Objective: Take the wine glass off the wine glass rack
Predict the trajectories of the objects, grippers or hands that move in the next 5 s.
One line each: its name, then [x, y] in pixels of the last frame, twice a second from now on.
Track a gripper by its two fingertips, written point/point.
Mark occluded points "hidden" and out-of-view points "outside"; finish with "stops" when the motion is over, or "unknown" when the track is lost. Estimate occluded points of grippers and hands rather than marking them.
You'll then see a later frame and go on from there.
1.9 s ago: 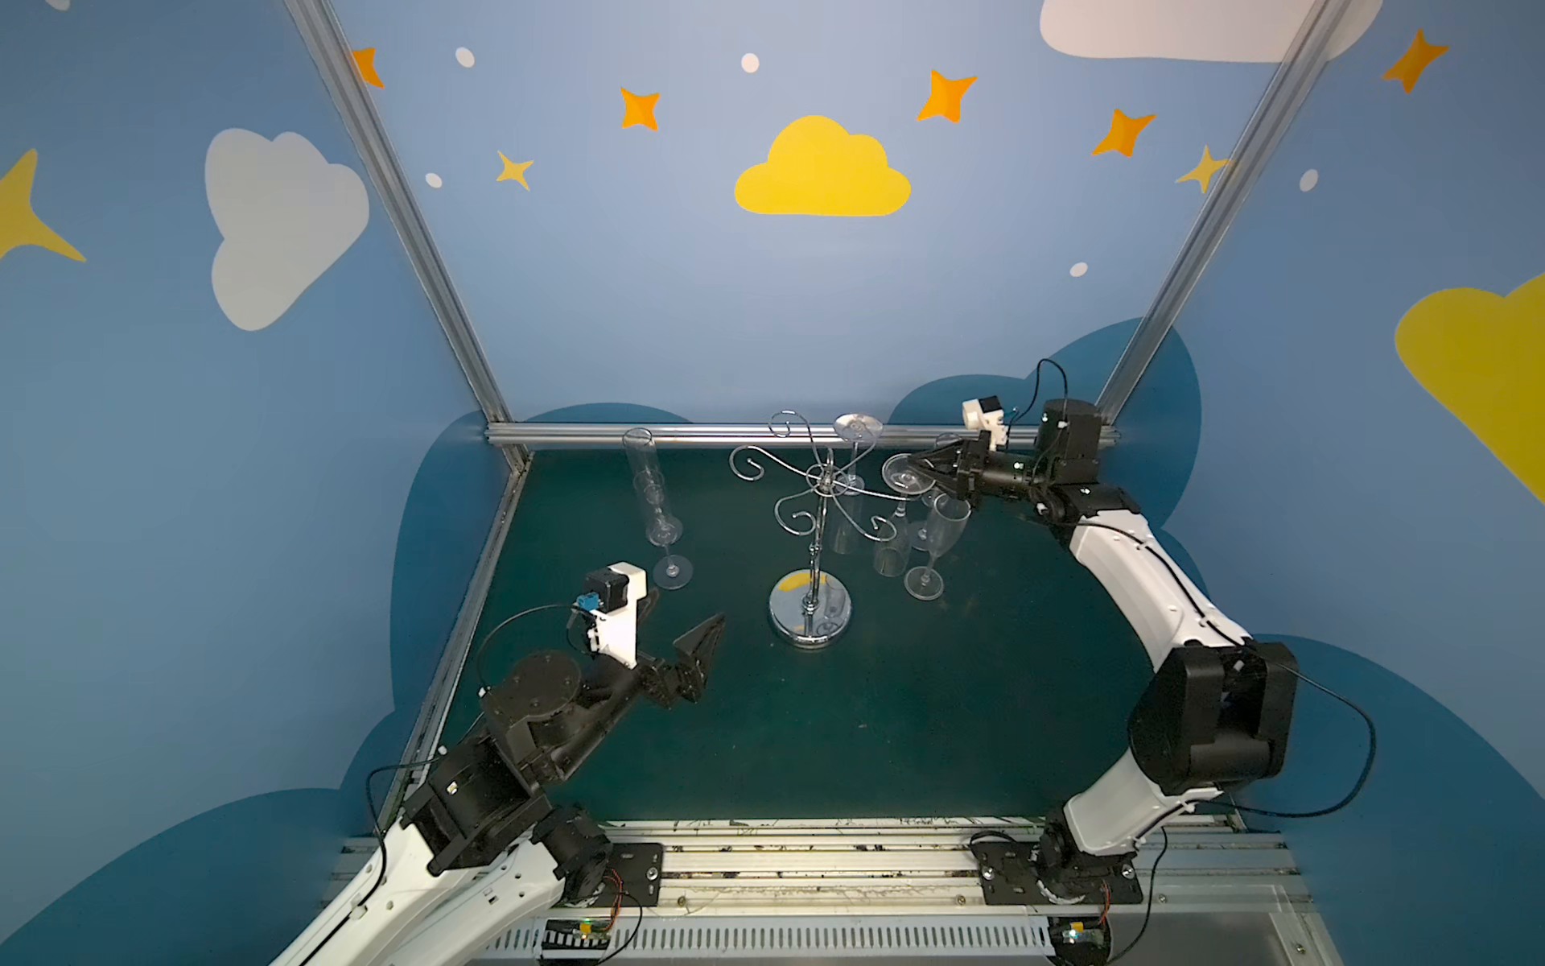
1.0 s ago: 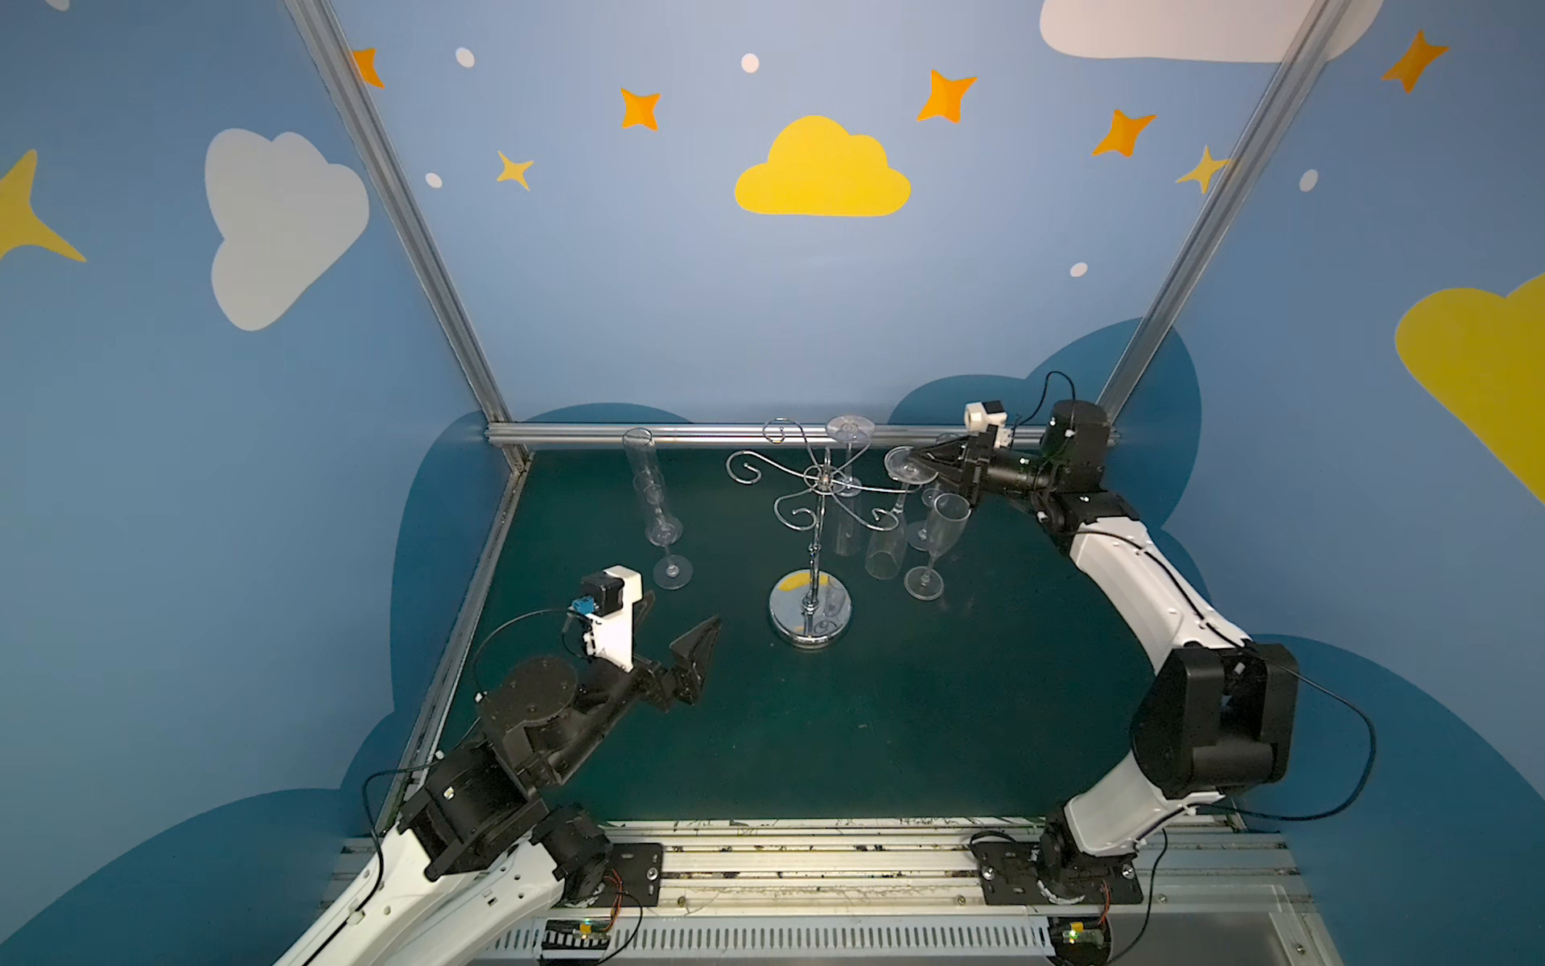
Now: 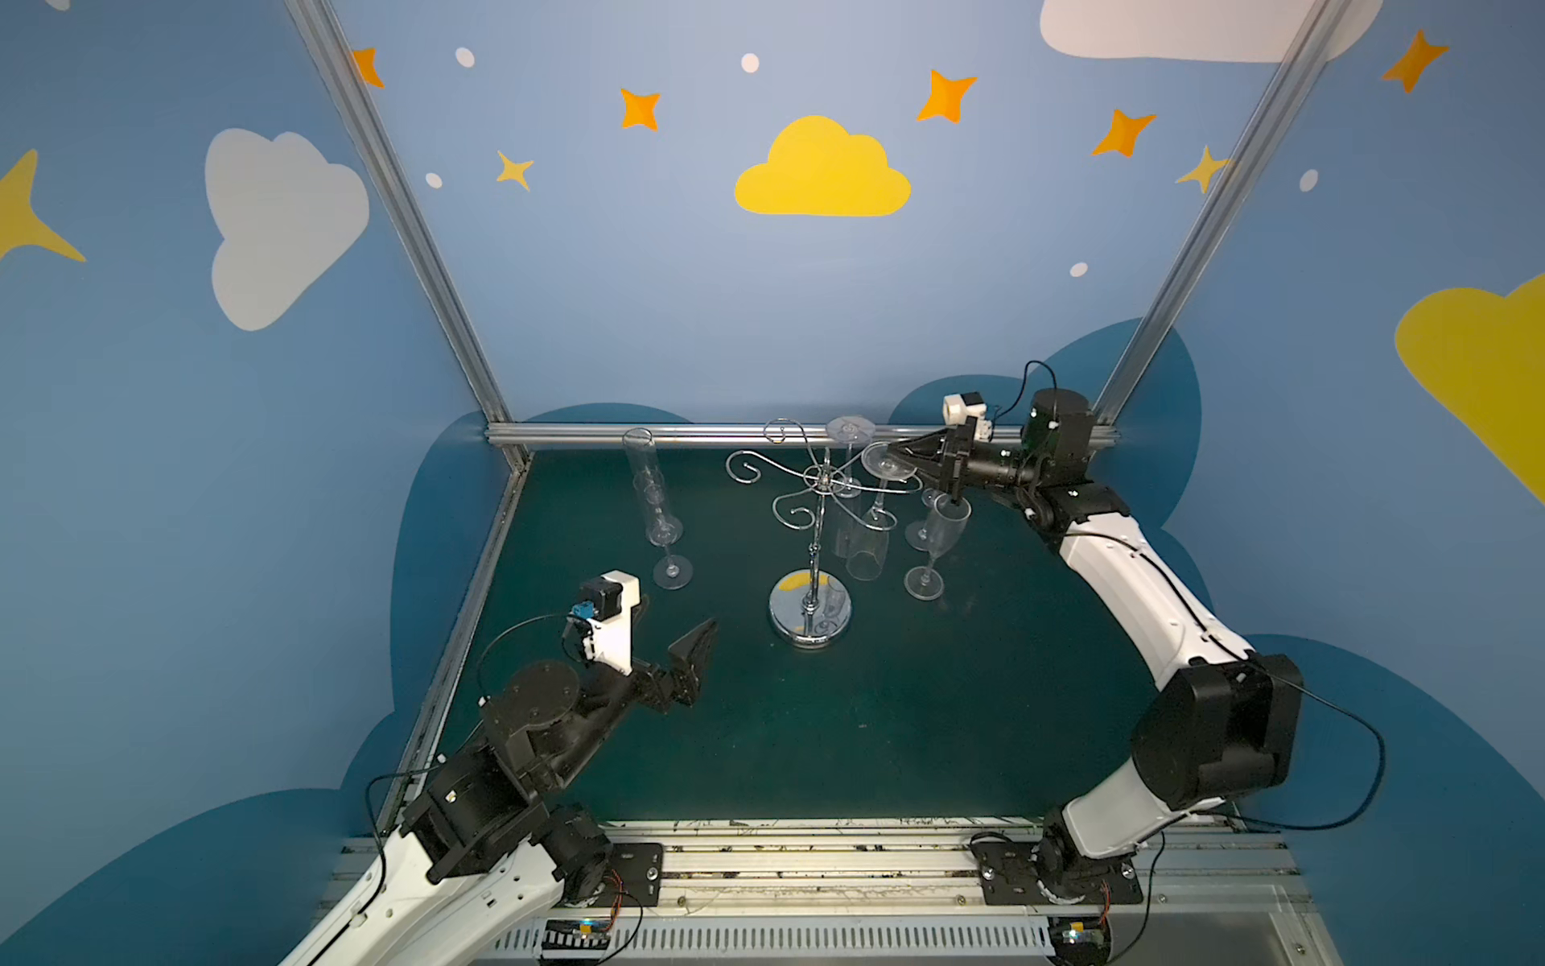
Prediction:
clear tapered wine glass: [874, 517] [879, 490] [893, 452] [932, 396] [925, 418] [870, 461] [822, 495] [805, 495] [794, 496] [770, 512] [782, 540]
left gripper: [652, 592]/[717, 618] [635, 599]/[700, 623] [628, 604]/[693, 625] [628, 604]/[693, 625] [671, 570]/[739, 597] [750, 558]/[795, 586] [815, 551]/[841, 577] [820, 564]/[841, 577] [813, 570]/[829, 579] [797, 580]/[809, 587] [783, 592]/[798, 599]
right gripper: [888, 444]/[888, 452] [891, 418]/[891, 425] [908, 379]/[908, 386] [934, 350]/[934, 357] [910, 444]/[910, 452] [859, 545]/[859, 552] [812, 626]/[812, 633] [787, 628]/[787, 635] [794, 620]/[790, 640] [828, 582]/[804, 664] [857, 492]/[818, 566]

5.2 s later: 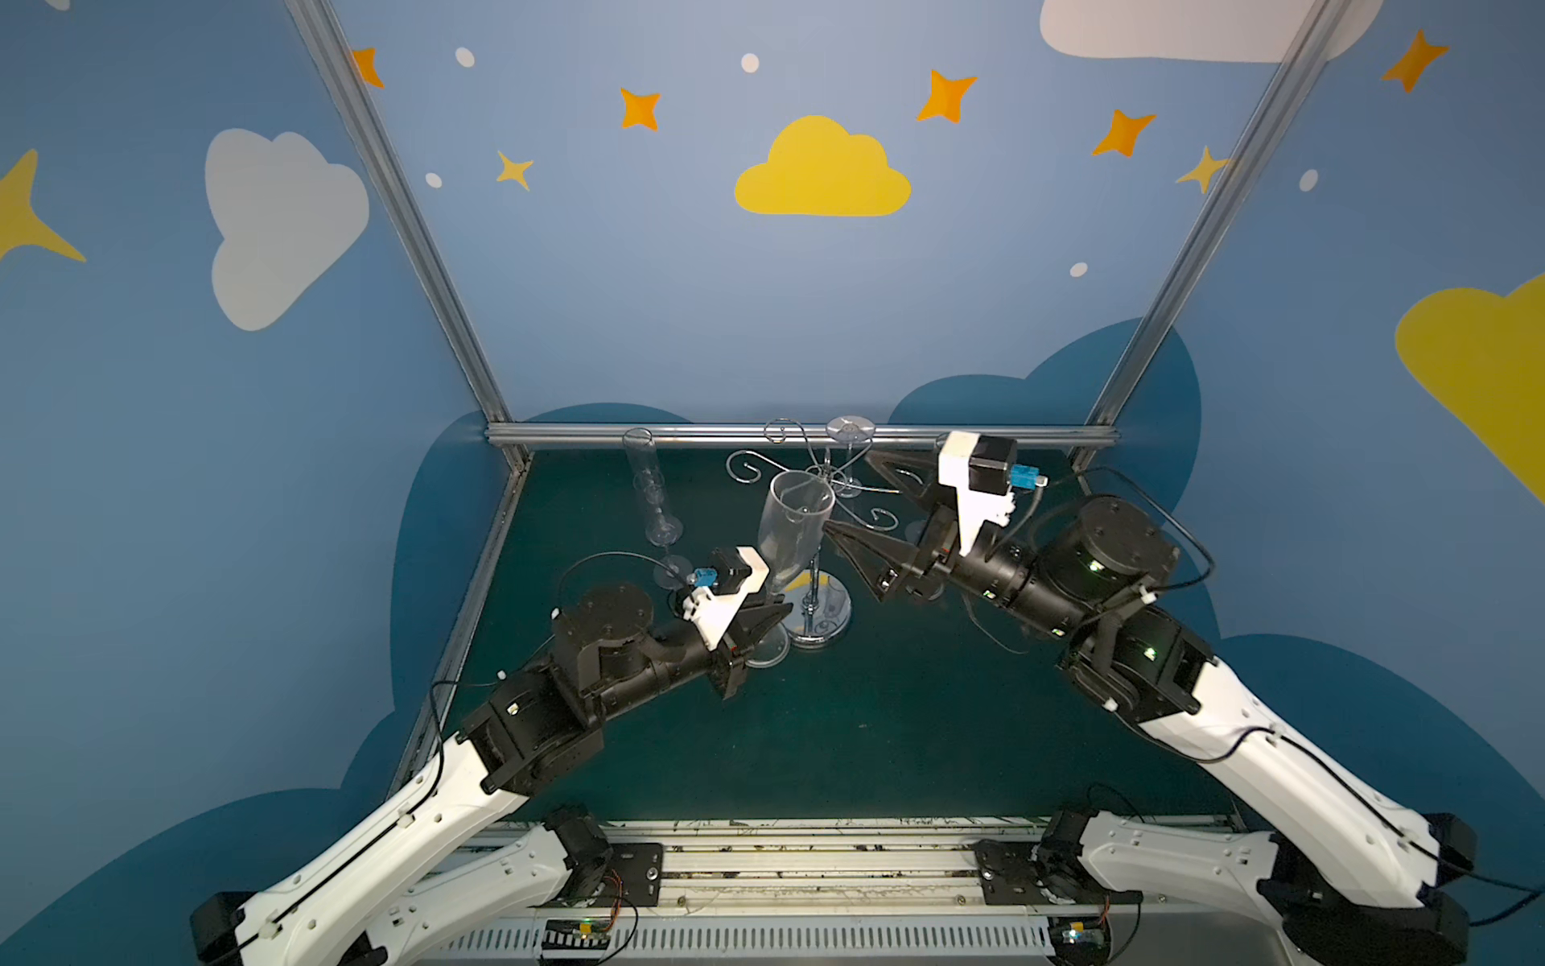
clear tapered wine glass: [787, 551] [811, 560] [832, 569] [882, 601] [932, 633] [943, 625] [941, 601] stops
left gripper: [777, 597]/[794, 604] [788, 597]/[805, 607] [780, 595]/[802, 609] [738, 591]/[778, 611] [695, 587]/[753, 613] [700, 581]/[756, 606] [717, 577]/[771, 601] [721, 575]/[777, 599] [714, 572]/[772, 597] [707, 574]/[766, 598] [690, 578]/[751, 602]
right gripper: [869, 456]/[823, 526] [824, 477]/[796, 535] [840, 498]/[807, 542] [893, 545]/[855, 571] [946, 592]/[903, 601] [961, 581]/[919, 588] [965, 555]/[927, 560] [961, 546]/[924, 551] [962, 551]/[923, 556] [975, 554]/[927, 561] [1006, 538]/[947, 547]

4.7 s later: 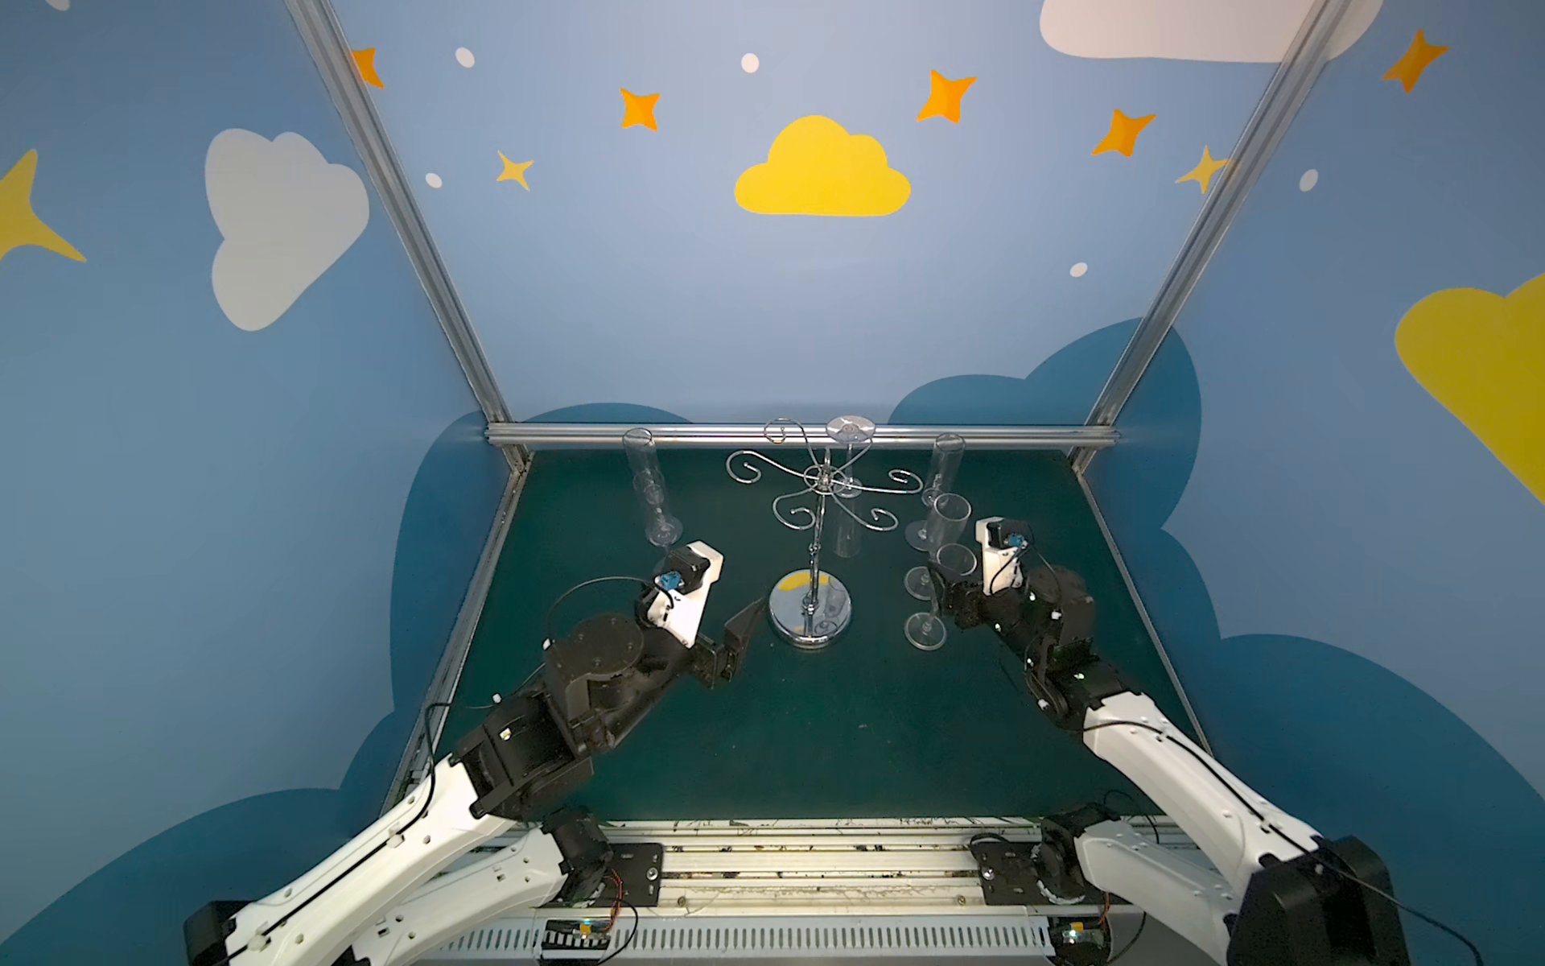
clear straight-sided wine glass: [847, 488] [847, 488] [847, 488] [847, 488] [841, 490] [843, 489] [845, 483] [845, 471] stops
left gripper: [705, 575]/[763, 599] [681, 580]/[744, 604] [687, 586]/[747, 610] [684, 593]/[745, 617] [683, 596]/[745, 622] [683, 598]/[746, 624] [680, 600]/[743, 627] stops
right gripper: [980, 555]/[929, 563] [1024, 526]/[958, 536] [987, 427]/[938, 436] [918, 398]/[891, 408] [876, 400]/[868, 413] [861, 408]/[859, 417] stops

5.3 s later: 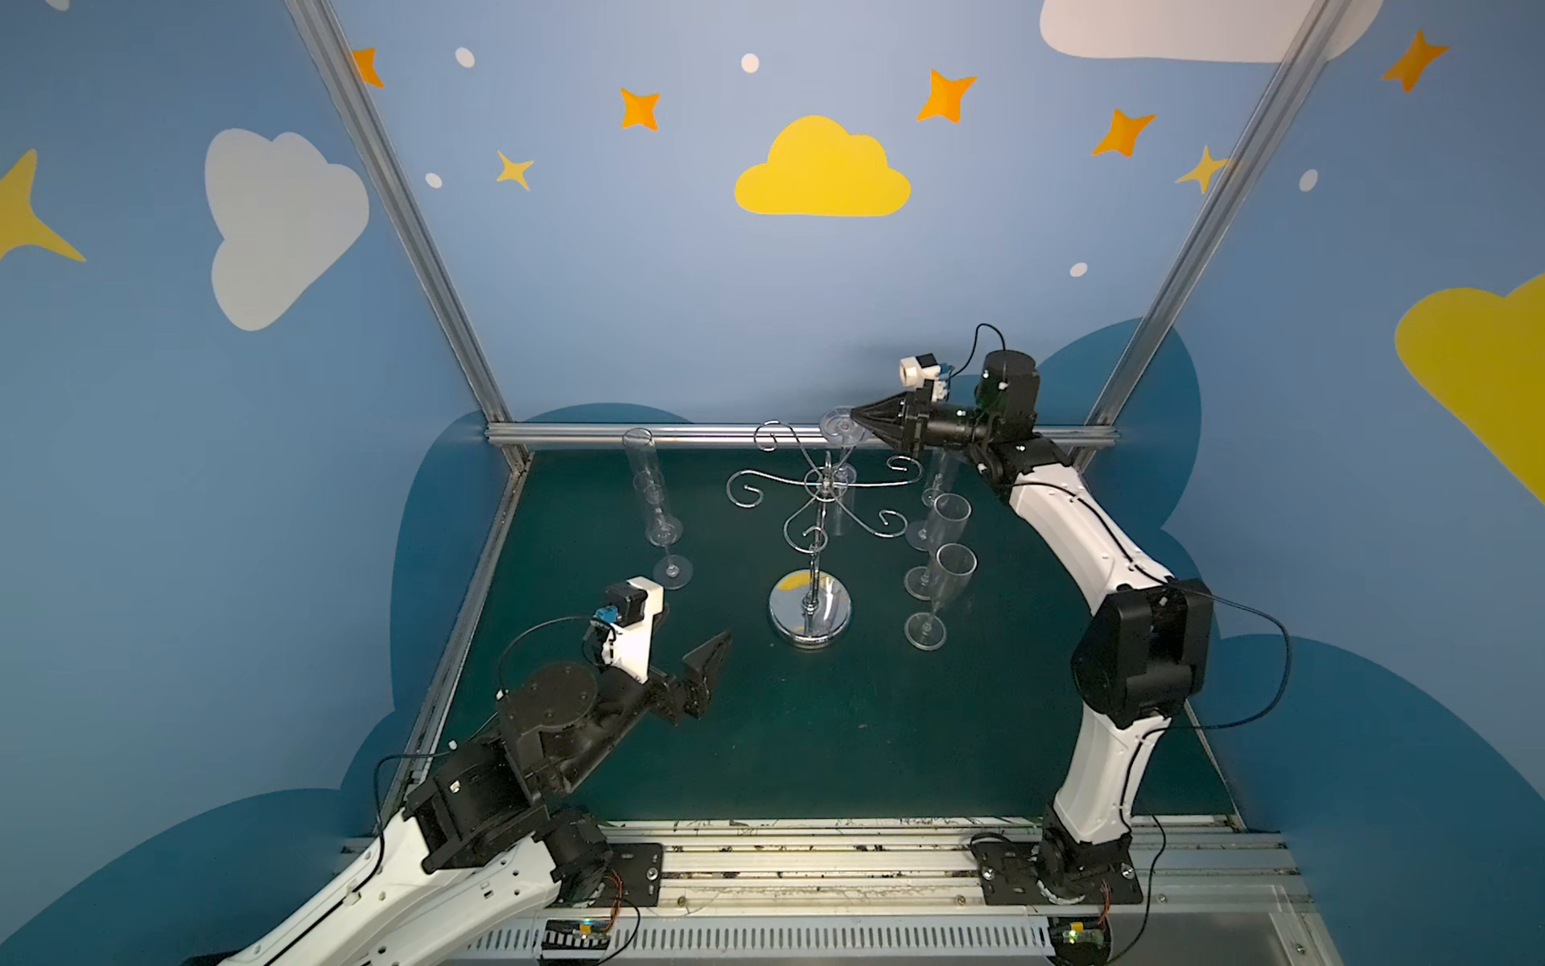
clear straight-sided wine glass: [838, 478] [804, 437] [840, 386] [880, 329] [869, 401] [812, 499] [783, 549] [771, 570] [762, 584] [758, 595] [729, 610]
left gripper: [666, 606]/[729, 633] [652, 613]/[717, 638] [645, 616]/[710, 640] [659, 595]/[723, 625] [682, 575]/[741, 617] [715, 556]/[775, 599] [725, 538]/[785, 569] [744, 536]/[794, 557] [762, 538]/[800, 552] [761, 544]/[798, 556] [730, 559]/[766, 571]
right gripper: [850, 411]/[850, 415] [811, 384]/[811, 389] [840, 345]/[840, 350] [851, 367]/[851, 374] [837, 514]/[837, 521] [802, 630]/[802, 637] [782, 676]/[782, 683] [775, 692]/[775, 700] [769, 701]/[769, 708] [766, 699]/[768, 724] [798, 657]/[793, 717]

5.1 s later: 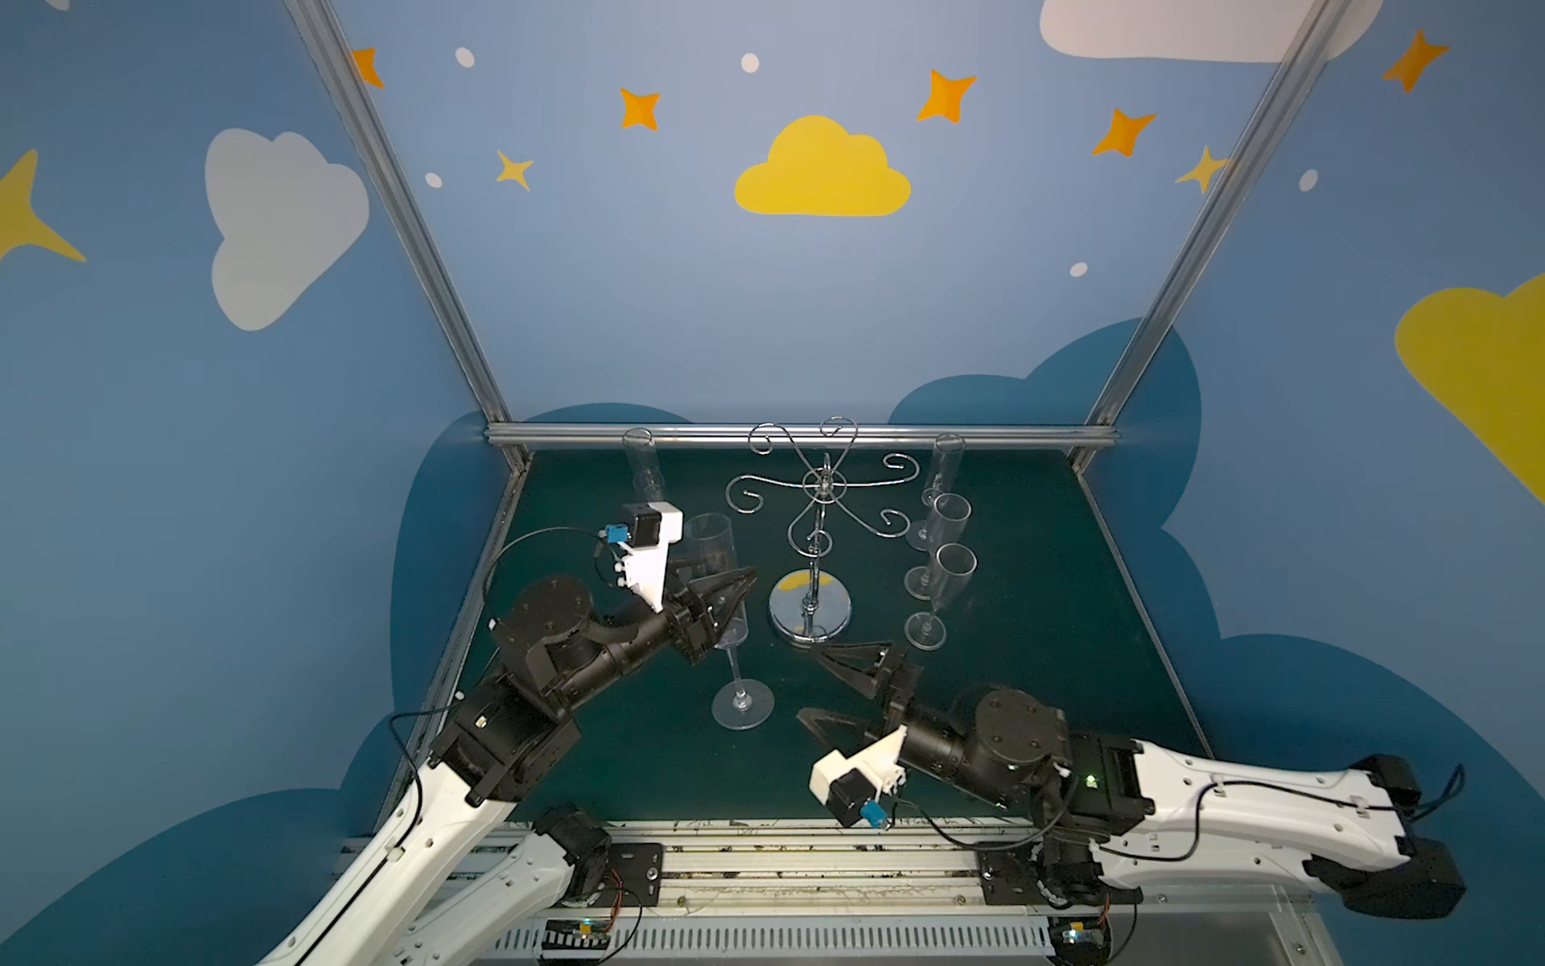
clear straight-sided wine glass: [722, 613] [675, 606] [670, 586] [683, 577] [692, 577] stops
left gripper: [722, 563]/[758, 575] [660, 569]/[702, 573] [653, 559]/[687, 559] [663, 550]/[697, 552] [667, 545]/[711, 547] [658, 543]/[719, 546] [645, 544]/[715, 546] [612, 519]/[695, 535] [547, 497]/[632, 515] [493, 536]/[569, 540] [539, 588]/[608, 592]
right gripper: [806, 647]/[799, 715] [939, 606]/[883, 671] [976, 590]/[915, 650] [1014, 582]/[944, 638] [1017, 582]/[947, 638] [1023, 584]/[953, 639] [1030, 587]/[960, 643] [1001, 552]/[926, 603] [1056, 497]/[977, 526] [1139, 525]/[1069, 532] [1062, 603]/[1004, 612]

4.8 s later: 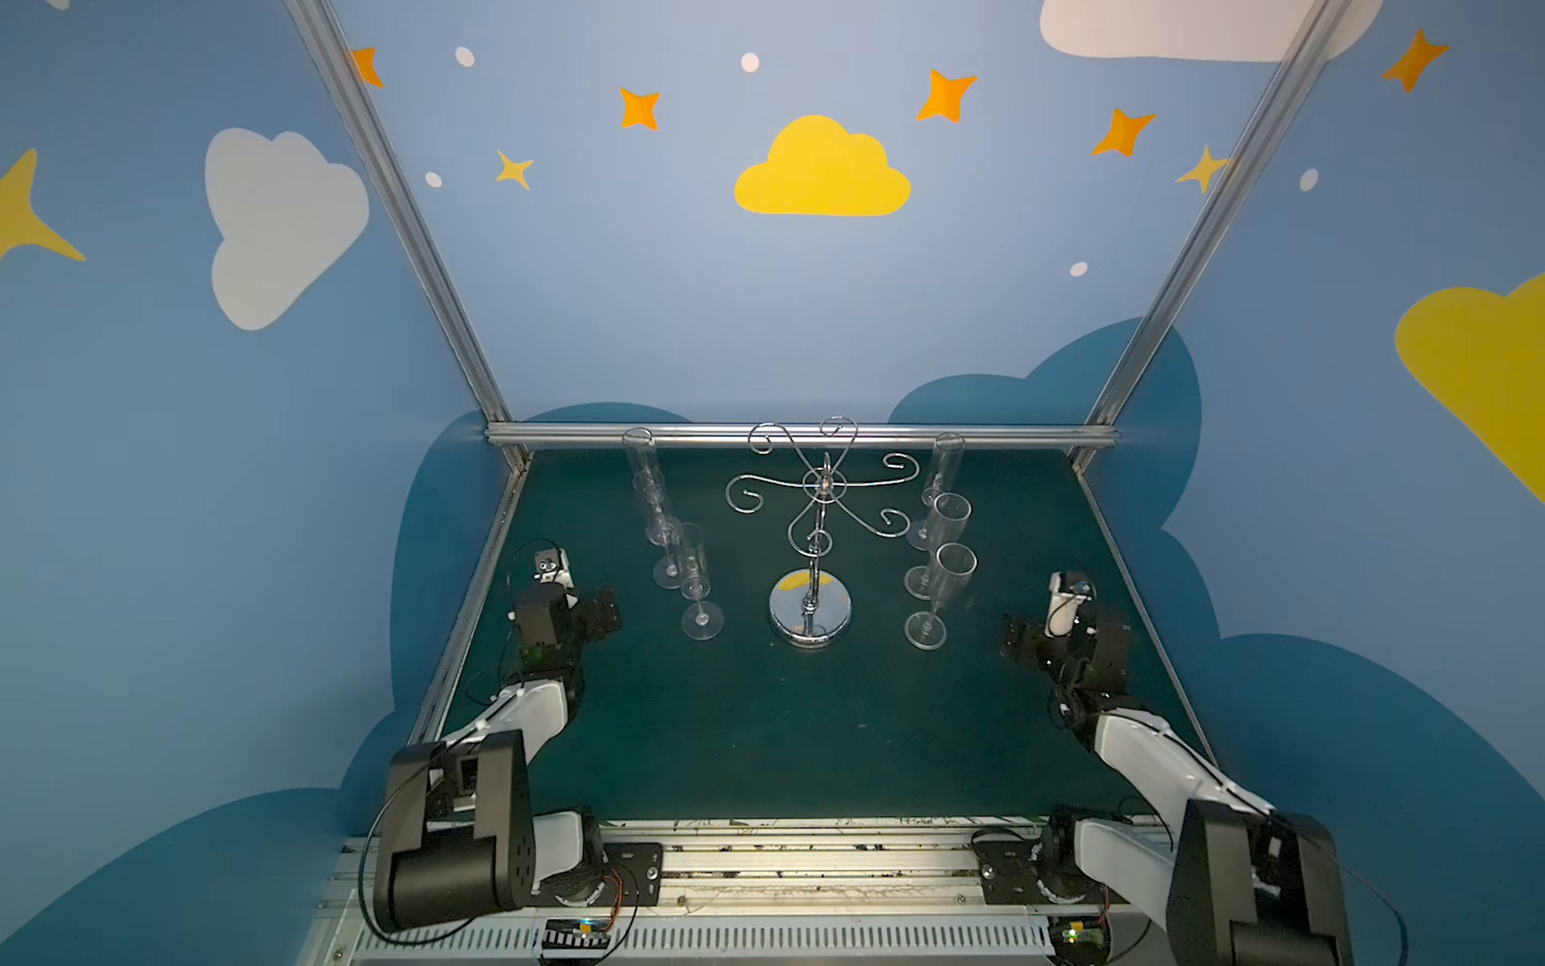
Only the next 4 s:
left gripper: [531, 587]/[601, 592] [551, 589]/[618, 593] [571, 590]/[634, 595] [587, 592]/[647, 597] stops

